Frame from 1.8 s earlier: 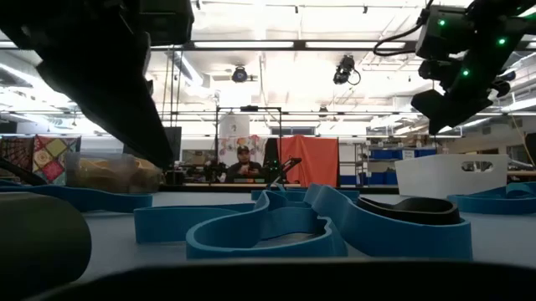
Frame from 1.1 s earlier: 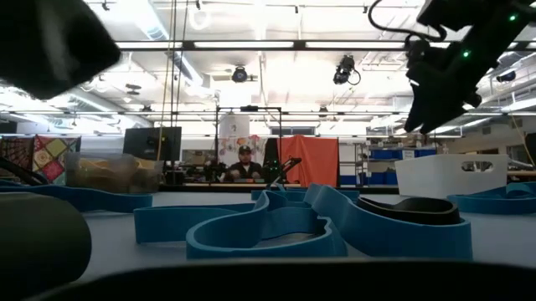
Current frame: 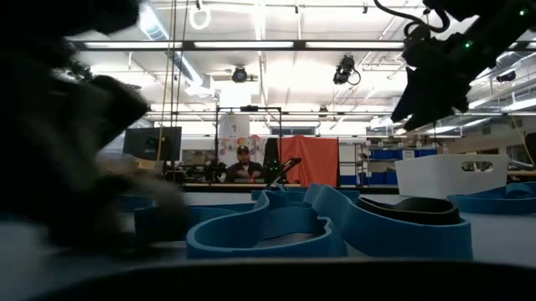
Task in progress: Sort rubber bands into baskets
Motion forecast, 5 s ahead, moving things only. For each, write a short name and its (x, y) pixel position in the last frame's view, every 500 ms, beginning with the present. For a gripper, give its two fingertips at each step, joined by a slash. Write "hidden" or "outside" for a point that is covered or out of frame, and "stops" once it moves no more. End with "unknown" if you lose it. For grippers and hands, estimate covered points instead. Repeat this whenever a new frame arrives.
black rubber band: (121, 216) (201, 159) (281, 103) (314, 106) (329, 99) (341, 98) (345, 117) (385, 102) hidden hidden hidden
robot's left gripper: (106, 234)/(101, 236) (236, 124)/(236, 124) (280, 100)/(281, 100) (318, 115)/(319, 114) (331, 111)/(333, 109) (335, 104)/(338, 100) (323, 118)/(337, 103) (324, 107)/(337, 92) (324, 104)/(337, 87) (325, 103)/(338, 84) (326, 103)/(338, 83)
robot's right gripper: (393, 122)/(406, 131) (374, 94)/(365, 120) (372, 92)/(344, 96) (357, 107)/(336, 83) (348, 109)/(330, 85) (339, 101)/(336, 98) (349, 117)/(349, 117) (393, 101)/(393, 100) (419, 126)/(420, 126) (425, 146)/(431, 144) (414, 150)/(435, 147)

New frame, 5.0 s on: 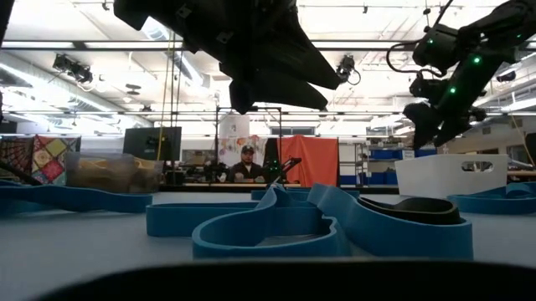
black rubber band: (409, 212) (409, 212) (409, 212) (403, 213) (402, 182) (417, 128) (434, 101) (429, 103) (420, 110) (424, 124) (429, 138)
blue rubber band: (332, 233) (332, 233) (332, 233) (325, 235) (309, 237) stops
robot's left gripper: (326, 103)/(338, 83) (332, 126)/(341, 109) (363, 122)/(370, 109) (397, 201)/(411, 208) (388, 210)/(388, 211) (401, 137)/(403, 137) (426, 106)/(428, 106) (422, 113)/(423, 112) (401, 124)/(417, 114) (361, 128)/(383, 115) (355, 124)/(378, 111)
robot's right gripper: (414, 150)/(435, 147) (390, 131)/(400, 145) (389, 122)/(396, 135) (390, 119)/(395, 133) (392, 117)/(396, 131) (440, 95)/(414, 120) (463, 93)/(422, 110) (443, 99)/(421, 108) (418, 111)/(417, 112) (391, 119)/(391, 119) (419, 127)/(420, 127)

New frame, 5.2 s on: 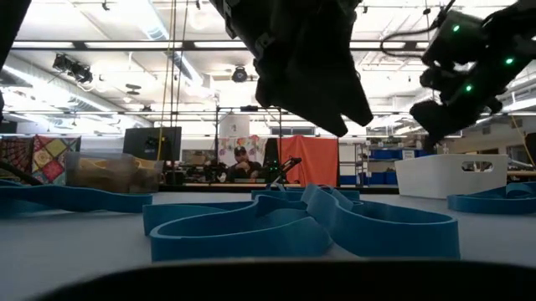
black rubber band: (297, 283) (297, 283) (297, 283) (297, 283) (297, 283) (332, 227) (390, 134) (441, 88) (424, 105) (425, 110) (431, 158)
robot's left gripper: (345, 131)/(368, 120) (365, 110)/(388, 84) (346, 110)/(354, 77) (386, 174)/(398, 127) (436, 225)/outside outside (405, 161)/(407, 160) (449, 88)/(451, 87) (425, 111)/(427, 110) (418, 117)/(420, 116) (412, 120)/(429, 109)
robot's right gripper: (429, 141)/(431, 140) (428, 153)/(441, 149) (394, 141)/(416, 142) (386, 132)/(400, 139) (387, 129)/(400, 137) (386, 128)/(398, 136) (387, 125)/(395, 137) (443, 85)/(405, 114) (441, 108)/(405, 126) (445, 103)/(412, 120) (428, 110)/(424, 112)

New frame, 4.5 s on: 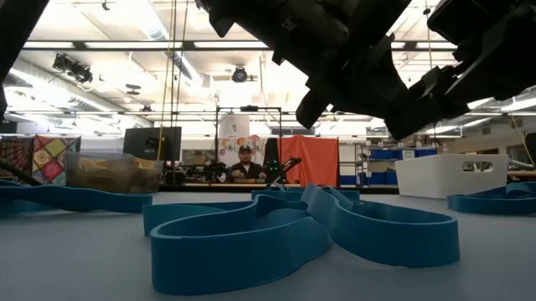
black rubber band: (425, 110) (431, 158) (436, 207) (435, 207) (428, 189) (423, 147) (435, 128) (446, 137) (449, 150) hidden hidden
robot's left gripper: (418, 117)/(420, 116) (412, 120)/(429, 109) (380, 127)/(399, 115) (340, 97)/(358, 92) (303, 122)/(316, 123) (273, 164)/(278, 171) (269, 177)/(271, 180) (247, 147)/(249, 146) (245, 143)/(248, 139) (242, 141)/(246, 131) (239, 136)/(243, 126)
robot's right gripper: (445, 103)/(412, 120) (428, 110)/(424, 112) (444, 136)/(435, 139) (475, 221)/(414, 212) (442, 200)/(438, 199) (411, 142)/(411, 142) (434, 131)/(435, 131) (443, 141)/(447, 140) (437, 145)/(451, 140) (423, 143)/(434, 141) (373, 141)/(382, 145)

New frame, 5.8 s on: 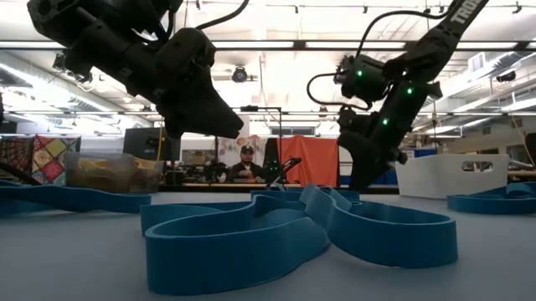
blue rubber band: (322, 195) (350, 183) (439, 125) (513, 87) hidden hidden hidden hidden hidden hidden hidden
robot's left gripper: (238, 135)/(243, 126) (236, 137)/(241, 130) (236, 137)/(240, 131) (236, 137)/(240, 130) (239, 132)/(242, 125) (241, 128)/(245, 122) (242, 126)/(246, 120) (243, 124)/(247, 119) (240, 130)/(243, 125) stops
robot's right gripper: (351, 190)/(358, 190) (361, 189)/(361, 189) (439, 107)/(439, 107) outside outside outside outside outside outside outside outside

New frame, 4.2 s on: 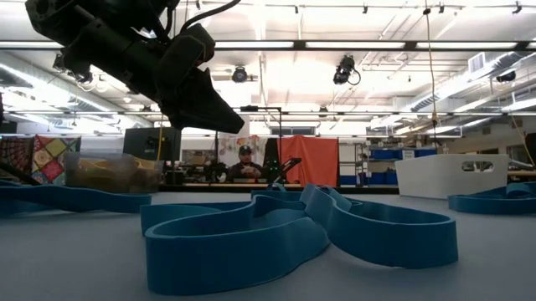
blue rubber band: (492, 201) (492, 201) (492, 201) (492, 201) (492, 201) (492, 201) (492, 201) (492, 201) (479, 173) hidden hidden
robot's right gripper: outside outside outside outside outside (533, 116)/(524, 117) (493, 172)/(499, 163) (504, 199)/(506, 194) (481, 163)/(481, 163) outside outside

